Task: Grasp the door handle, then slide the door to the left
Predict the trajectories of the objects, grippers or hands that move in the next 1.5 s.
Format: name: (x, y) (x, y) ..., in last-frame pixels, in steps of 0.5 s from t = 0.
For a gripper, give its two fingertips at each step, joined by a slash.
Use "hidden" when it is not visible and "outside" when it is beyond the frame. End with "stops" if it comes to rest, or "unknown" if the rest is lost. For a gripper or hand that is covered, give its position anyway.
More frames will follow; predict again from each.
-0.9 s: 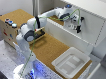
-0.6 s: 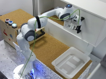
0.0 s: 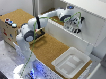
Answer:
gripper: (77, 29)/(71, 27) (77, 30)/(72, 27) (79, 28)/(73, 26) (81, 27)/(75, 25)

